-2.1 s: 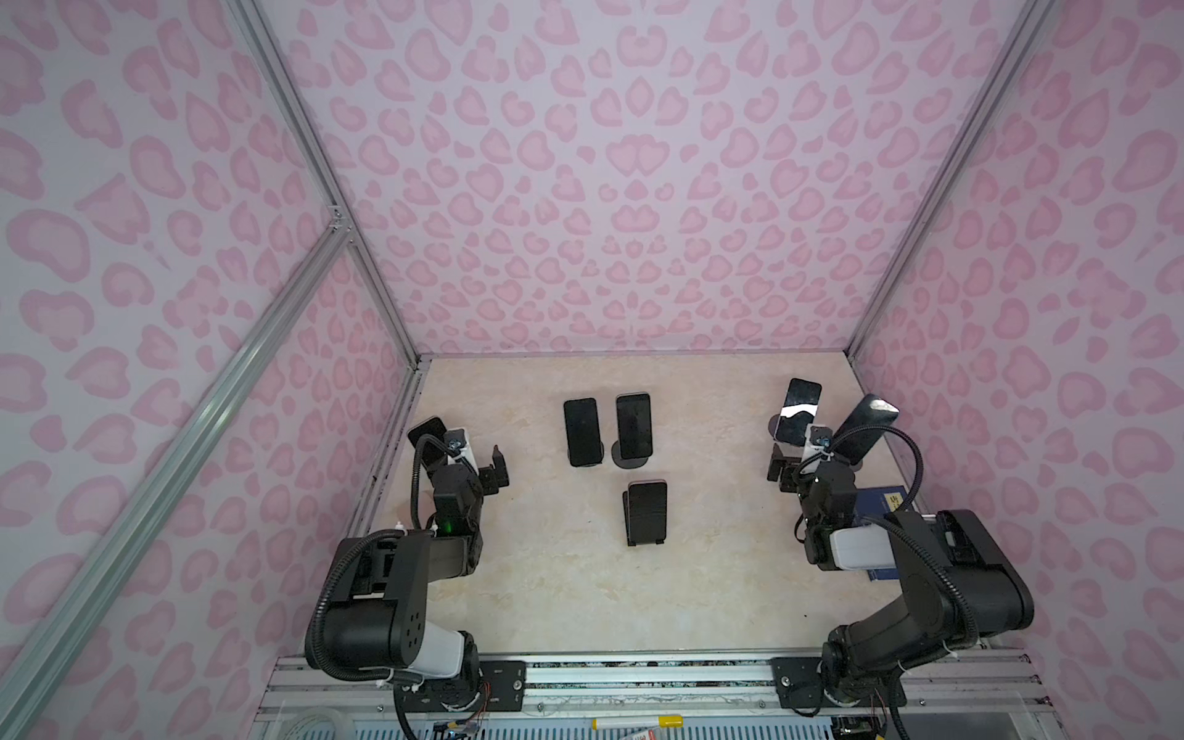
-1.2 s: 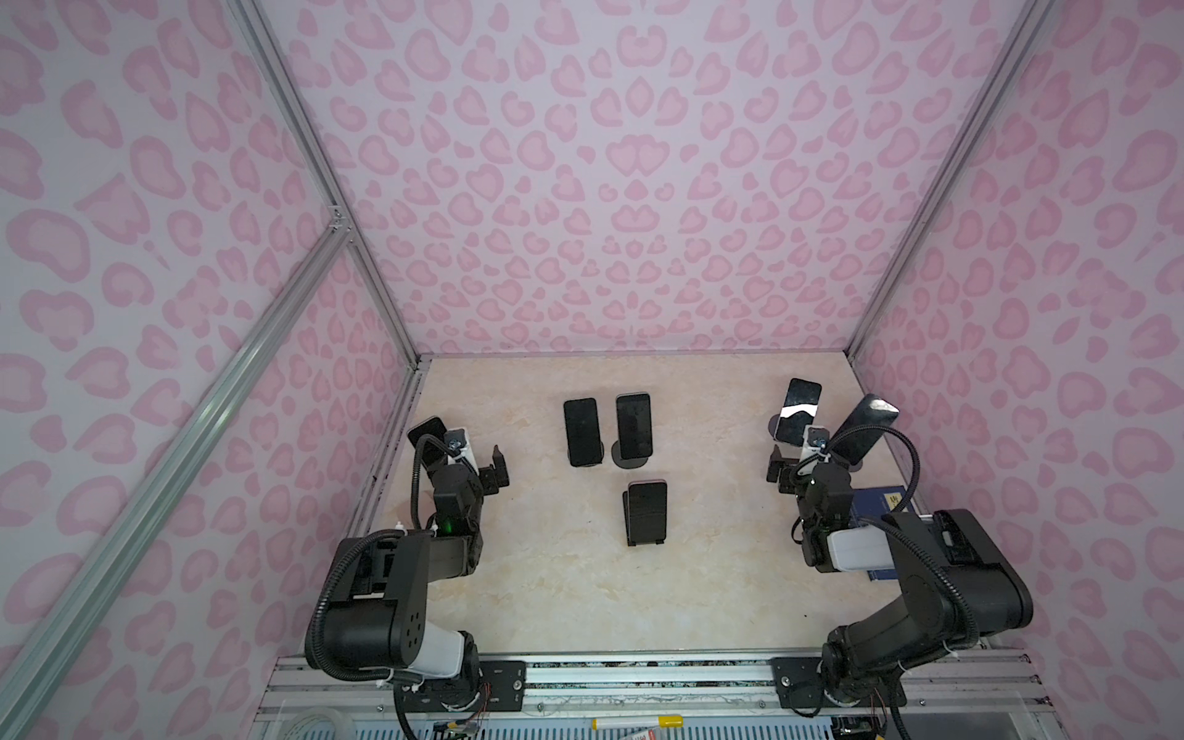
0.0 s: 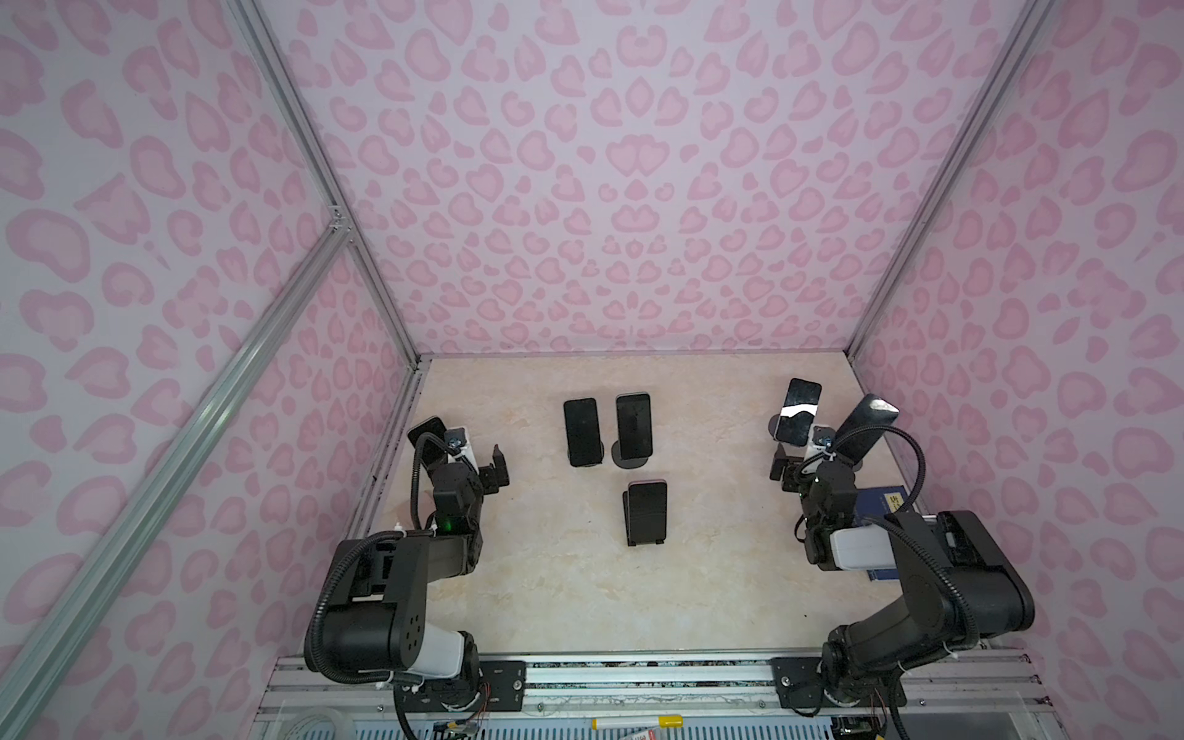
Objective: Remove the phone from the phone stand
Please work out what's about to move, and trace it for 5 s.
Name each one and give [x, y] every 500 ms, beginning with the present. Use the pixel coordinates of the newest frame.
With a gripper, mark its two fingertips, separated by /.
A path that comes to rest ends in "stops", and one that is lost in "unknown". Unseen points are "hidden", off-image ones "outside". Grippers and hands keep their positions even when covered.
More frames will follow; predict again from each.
robot's left gripper: [452, 454]/[497, 448] [433, 381]/[484, 372] [483, 434]/[511, 416] [513, 480]/[536, 457] [556, 493]/[584, 476] [557, 511]/[587, 495] [551, 518]/[583, 501] stops
robot's right gripper: [780, 446]/[828, 450] [767, 371]/[825, 371] [781, 405]/[819, 417] [750, 434]/[788, 446] [688, 469]/[734, 472] [634, 483]/[685, 479] [622, 486]/[674, 479] [621, 490]/[671, 483] stops

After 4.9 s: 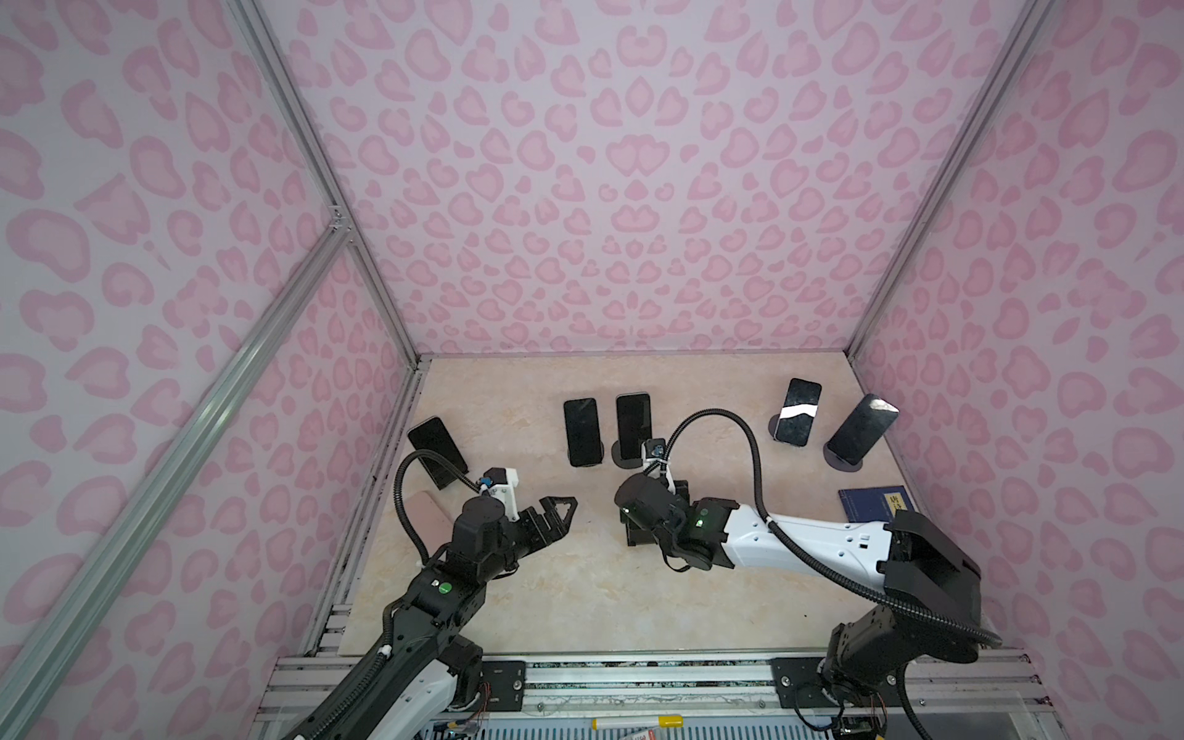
black smartphone: [646, 512] [649, 509] [657, 505] [694, 500] [715, 506] [722, 515] stops
robot's right gripper: [625, 489]/[663, 485] [628, 488]/[664, 484] [639, 482]/[676, 478] [676, 476]/[713, 473] [709, 480]/[745, 478] [710, 480]/[744, 478] [701, 490]/[733, 488] [701, 495]/[732, 495] [703, 500]/[734, 501] [702, 495]/[733, 497] [696, 493]/[729, 494]

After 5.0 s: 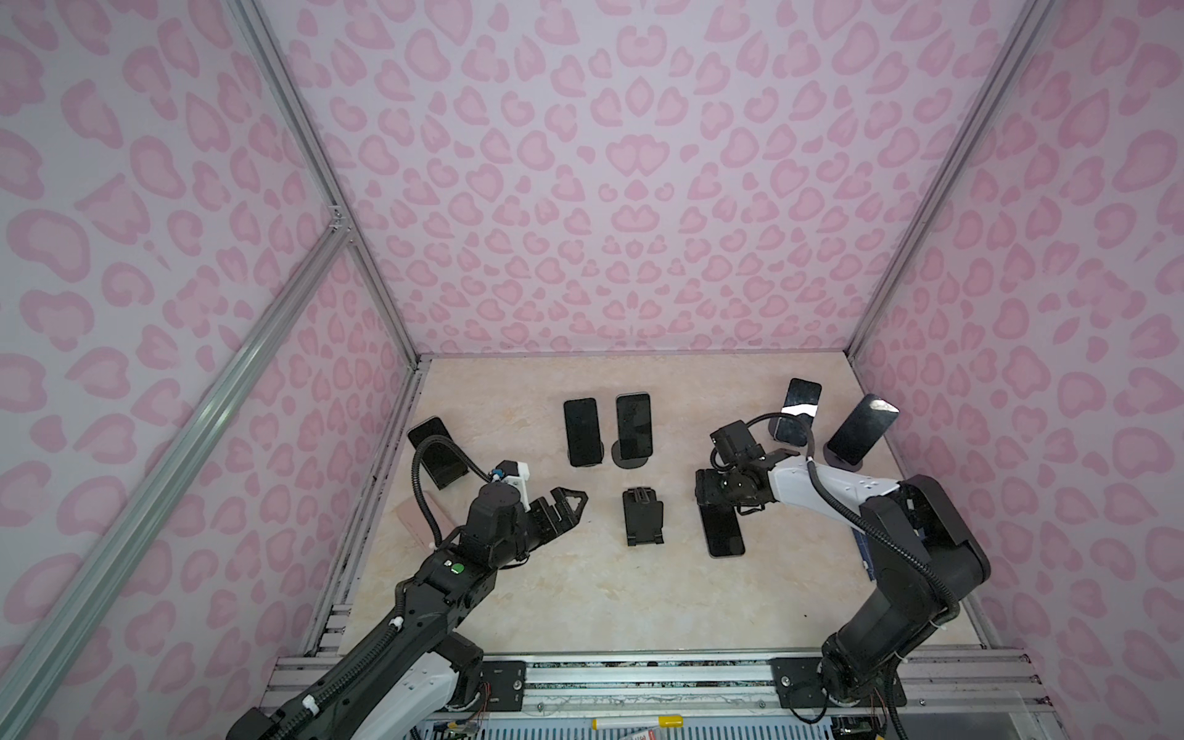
black folding phone stand: [644, 516] [644, 516] [644, 516] [644, 516] [644, 516] [644, 516] [644, 516] [644, 516] [644, 516] [646, 515] [666, 495]
robot's left gripper: [554, 516]/[586, 496] [524, 493]/[559, 477] [491, 514]/[526, 490] [499, 516]/[534, 489] [495, 519]/[524, 486] [526, 483]/[558, 455] [535, 519]/[564, 494] stops
robot's right gripper: [696, 493]/[729, 494] [705, 474]/[741, 475] [709, 467]/[745, 469] [715, 463]/[756, 470] [703, 453]/[738, 454] [673, 477]/[716, 473] [630, 515]/[677, 506] [619, 510]/[667, 505] [623, 512]/[672, 508] [628, 512]/[661, 508] [662, 495]/[696, 491]

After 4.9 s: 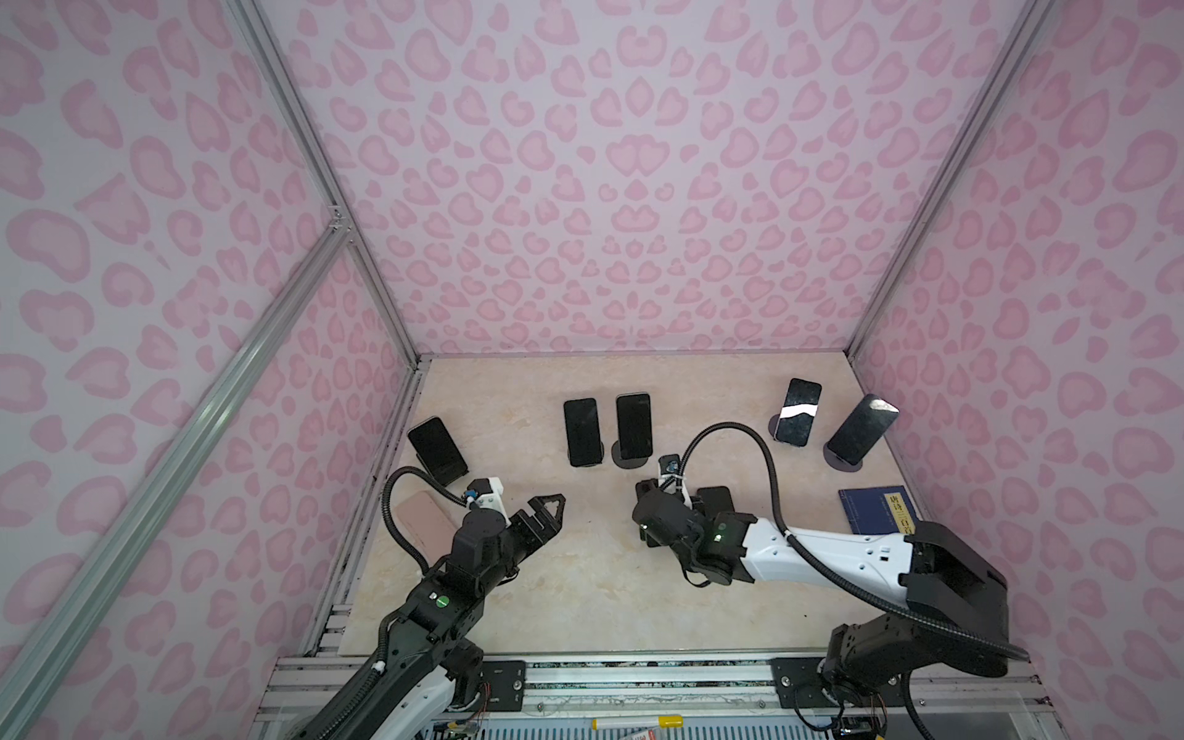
black folding phone stand: [655, 509] [709, 440] [686, 394] stops
robot's left gripper: [534, 521]/[562, 498] [552, 520]/[580, 497] [560, 521]/[586, 498] [560, 516]/[585, 492] [550, 477]/[579, 459] [544, 466]/[576, 449] [547, 471]/[580, 453] [536, 488]/[569, 469] [521, 506]/[552, 481] [510, 517]/[539, 491] [511, 522]/[540, 495]
robot's right gripper: [644, 506]/[678, 501] [698, 432]/[731, 430] [674, 384]/[702, 384] [673, 386]/[710, 385] [688, 400]/[728, 401] [722, 424]/[766, 434] [743, 436]/[777, 448] [755, 440]/[791, 453] [672, 418]/[717, 415] [617, 378]/[664, 374] [608, 389]/[653, 385]

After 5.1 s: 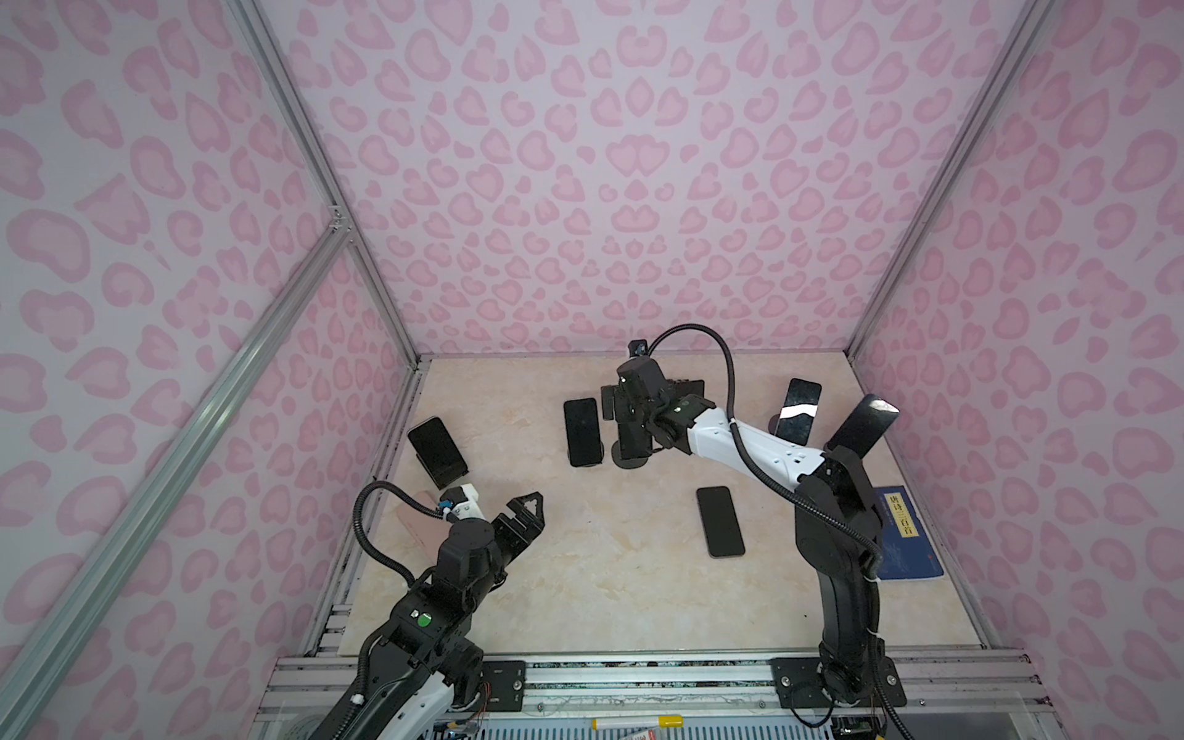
black smartphone: [635, 425] [635, 425] [635, 425] [638, 418] [649, 425] [672, 469] [684, 503] [682, 522] [679, 531] stops
robot's left gripper: [511, 522]/[540, 495] [509, 522]/[536, 495] [506, 521]/[533, 494] [503, 515]/[530, 489] [517, 517]/[546, 492] [556, 529]/[584, 508] [566, 530]/[595, 510] [573, 525]/[602, 505] stops
robot's right gripper: [607, 392]/[652, 387] [611, 399]/[650, 395] [615, 399]/[648, 396] [619, 395]/[652, 391] [632, 401]/[666, 397] [654, 438]/[689, 430] [668, 480]/[703, 474] [659, 496]/[693, 490] [656, 501]/[689, 496] stops

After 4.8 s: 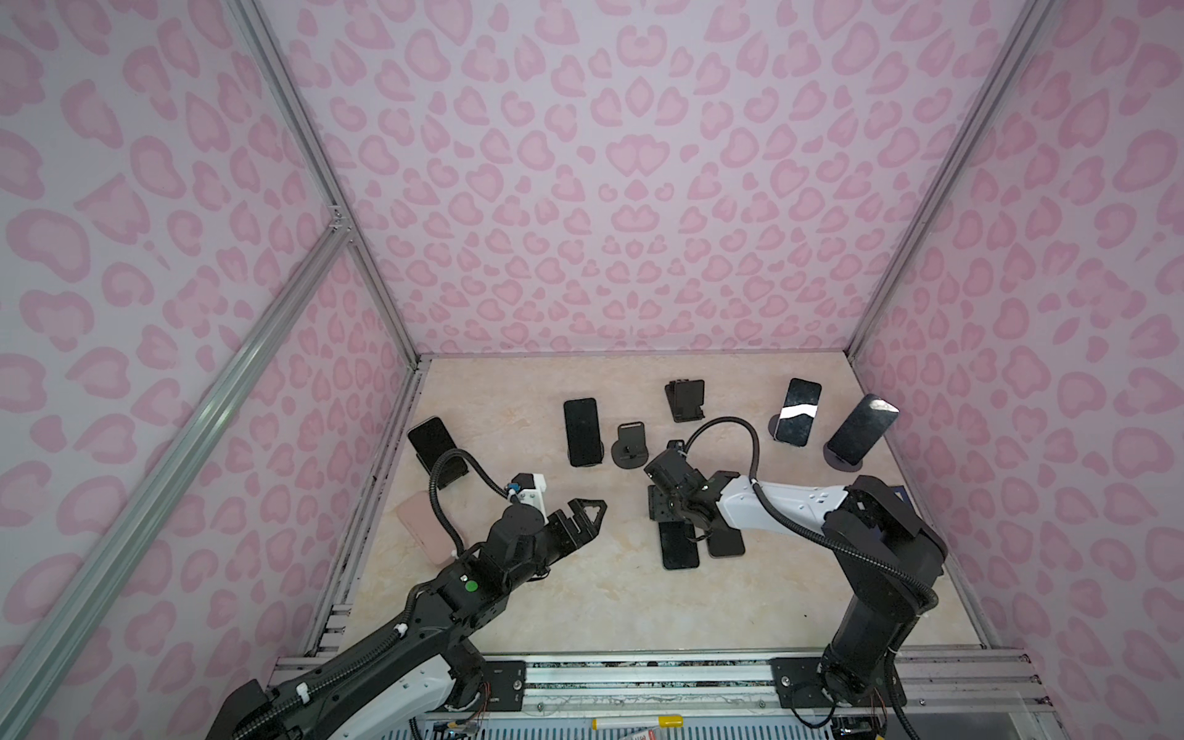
robot's left gripper: [574, 525]/[605, 505] [579, 526]/[610, 506] [572, 526]/[602, 508] [556, 524]/[584, 506] [530, 510]/[560, 493] [475, 485]/[511, 463] [465, 485]/[506, 458] [457, 482]/[498, 455] [459, 495]/[496, 468] [491, 527]/[518, 499] [495, 523]/[522, 498]
robot's right gripper: [654, 501]/[686, 500] [655, 503]/[687, 501] [649, 496]/[682, 494] [651, 505]/[686, 501] [658, 477]/[698, 471] [679, 462]/[728, 457] [699, 461]/[745, 459] [678, 457]/[724, 452] [641, 457]/[686, 447] [616, 429]/[660, 422] [614, 434]/[656, 428]

